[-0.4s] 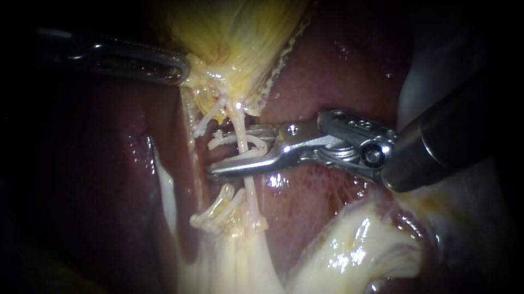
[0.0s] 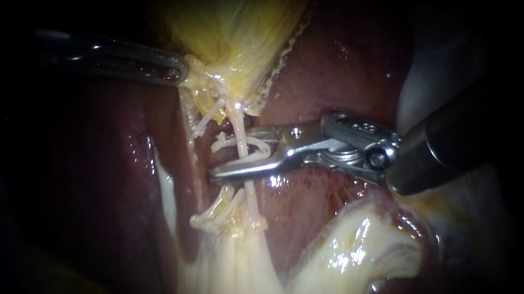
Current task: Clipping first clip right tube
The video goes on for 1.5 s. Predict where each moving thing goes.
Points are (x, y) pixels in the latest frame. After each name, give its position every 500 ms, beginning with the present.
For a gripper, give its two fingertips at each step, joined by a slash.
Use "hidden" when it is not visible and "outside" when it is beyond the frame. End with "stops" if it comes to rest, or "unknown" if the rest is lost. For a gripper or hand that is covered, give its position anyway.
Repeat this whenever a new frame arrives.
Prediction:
white surgical clip: (242, 152) (252, 203) (249, 210) (244, 210)
right gripper: (218, 136)/(210, 176) (224, 187)/(220, 232) (221, 196)/(218, 236) (215, 205)/(210, 229)

